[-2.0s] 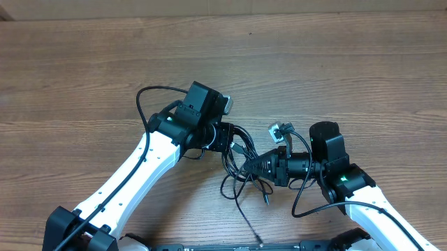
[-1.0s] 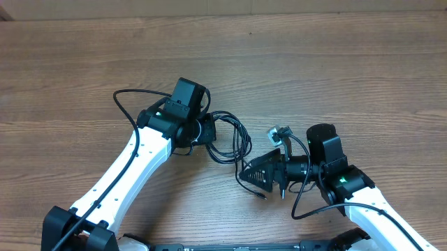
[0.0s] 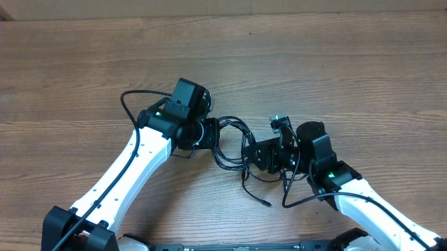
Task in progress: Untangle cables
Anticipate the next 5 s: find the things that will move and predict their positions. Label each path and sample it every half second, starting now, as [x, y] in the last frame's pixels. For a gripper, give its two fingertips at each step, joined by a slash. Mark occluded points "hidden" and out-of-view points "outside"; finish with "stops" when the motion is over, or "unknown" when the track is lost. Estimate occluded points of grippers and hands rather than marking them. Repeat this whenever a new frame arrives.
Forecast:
tangled black cable bundle: [237, 153] [239, 156] [235, 159] [234, 157] [237, 150] [235, 150] [235, 152] [238, 155] [244, 159] [242, 157] [231, 146]
robot's left gripper: [216, 139]/[217, 139] [218, 139]/[218, 138] [211, 138]/[212, 138] [210, 137]/[210, 137] [212, 136]/[212, 136] [204, 137]/[205, 137] [210, 139]/[210, 139] [215, 143]/[216, 143] [223, 146]/[223, 146] [219, 145]/[219, 145] [206, 134]/[206, 134]
robot's right gripper: [245, 149]/[254, 146] [250, 155]/[250, 155] [243, 163]/[244, 163] [248, 156]/[248, 156] [252, 143]/[252, 143] [259, 133]/[266, 136] [240, 146]/[250, 139] [240, 137]/[251, 129] [246, 135]/[250, 132] [256, 129]/[256, 129] [265, 140]/[265, 140]

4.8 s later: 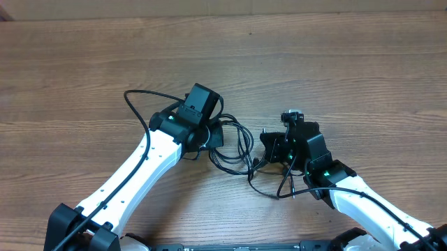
tangled black cable bundle: [238, 151] [218, 136] [212, 139] [211, 142] [214, 143] [219, 145] [219, 145] [219, 135] [218, 123] [216, 130] [215, 136]
robot's left gripper: [211, 138]/[212, 138] [190, 127]/[192, 126] [187, 127]/[190, 126] [188, 137]/[201, 130] [203, 144]/[217, 132] [217, 147]/[225, 139] [221, 147]/[222, 147] [222, 103]/[222, 103] [212, 117]/[212, 117] [206, 125]/[206, 126] [209, 140]/[209, 140]
robot's right gripper: [264, 136]/[264, 136] [258, 142]/[272, 142] [238, 145]/[258, 138] [237, 158]/[257, 150] [240, 178]/[261, 174] [242, 181]/[263, 179] [242, 181]/[263, 178] [243, 181]/[265, 178] [242, 178]/[264, 175] [242, 177]/[263, 175] [258, 136]/[273, 150]

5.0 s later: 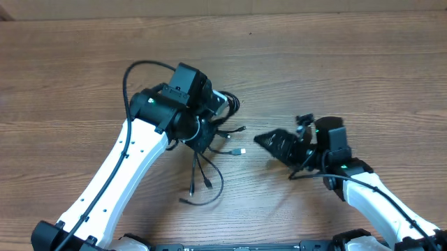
tangled black cable bundle: [215, 136] [219, 138] [223, 141] [227, 142] [231, 142] [235, 143] [238, 141] [240, 138] [244, 135] [251, 136] [250, 135]
robot's left gripper: [207, 138]/[208, 138] [224, 147]/[224, 148] [219, 143]/[220, 144] [223, 147]/[223, 147] [233, 157]/[234, 157] [220, 151]/[220, 151] [216, 137]/[216, 137] [215, 125]/[215, 125] [222, 125]/[222, 125] [232, 135]/[232, 135] [234, 133]/[234, 134]
robot's right gripper: [257, 139]/[272, 151] [258, 127]/[268, 145] [257, 127]/[266, 144] [259, 114]/[263, 132] [253, 121]/[254, 128] [253, 127]/[253, 127] [254, 124]/[254, 124] [257, 125]/[257, 125] [259, 128]/[260, 129] [258, 127]/[264, 133] [256, 131]/[273, 147]

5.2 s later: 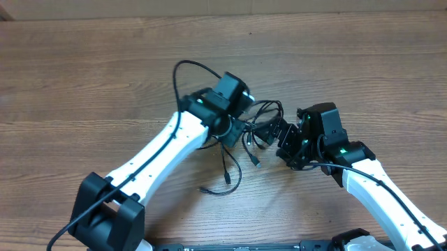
tangled black cable bundle: [247, 134] [243, 133] [240, 132] [237, 132] [237, 132] [239, 133] [242, 136] [243, 137] [241, 138] [239, 138] [233, 132]
robot's left gripper: [229, 130]/[229, 130] [221, 129]/[221, 129] [224, 132]/[224, 132] [224, 132]/[224, 132] [225, 132]/[225, 132] [226, 132]/[227, 132] [214, 123]/[237, 132] [236, 129]/[248, 139] [237, 117]/[247, 127] [238, 123]/[247, 132] [244, 129]/[244, 129]
robot's right gripper: [257, 134]/[277, 151] [262, 131]/[283, 149] [263, 118]/[274, 127] [267, 113]/[273, 119] [266, 110]/[271, 116] [264, 111]/[264, 111] [264, 119]/[264, 119] [263, 123]/[263, 123] [258, 127]/[258, 127] stops

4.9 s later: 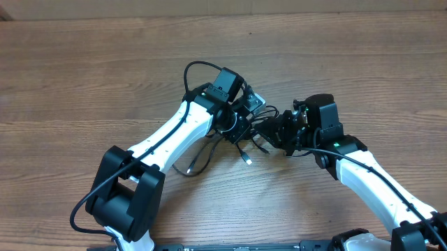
tangled black cable bundle: [238, 134] [210, 123] [182, 113] [168, 107] [168, 107] [168, 107] [167, 107] [166, 107] [174, 111] [190, 119] [202, 127]
robot's left gripper: [242, 129]/[246, 132] [214, 113]/[214, 113] [169, 97]/[169, 97] [165, 102]/[172, 103] [172, 107]/[193, 108] [166, 101]/[199, 102] [129, 87]/[167, 96] [158, 109]/[187, 122] [182, 114]/[183, 115] [219, 91]/[219, 92] [229, 91]/[229, 91]
robot's right gripper: [257, 128]/[257, 128] [268, 137]/[268, 137] [284, 135]/[284, 135] [280, 137]/[281, 138] [277, 132]/[286, 142] [278, 130]/[292, 146] [280, 127]/[298, 147] [282, 126]/[301, 147] [283, 127]/[300, 146] [249, 124]/[265, 133] [239, 127]/[256, 133]

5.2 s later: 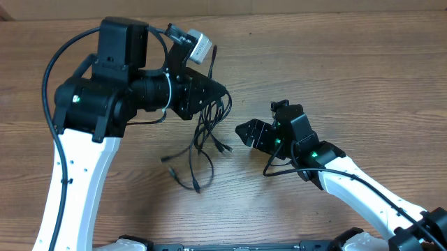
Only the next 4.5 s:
tangled black cable bundle: [207, 130] [212, 134] [223, 141] [240, 157] [242, 137] [204, 152] [186, 154] [177, 150] stops
robot's left gripper: [228, 93]/[229, 93] [224, 94]/[224, 94] [249, 108]/[249, 108] [222, 81]/[222, 81] [149, 69]/[149, 69] [106, 82]/[106, 82] [119, 92]/[122, 91] [127, 113]/[157, 93] [170, 103]/[192, 103] [171, 111]/[191, 114]
robot's right gripper: [239, 130]/[256, 136] [228, 129]/[246, 132] [220, 124]/[240, 128] [258, 134]/[282, 143] [287, 125]/[309, 139] [304, 132]/[329, 152] [270, 137]/[295, 145] [267, 139]/[291, 145] [267, 138]/[292, 144] [269, 137]/[295, 144]

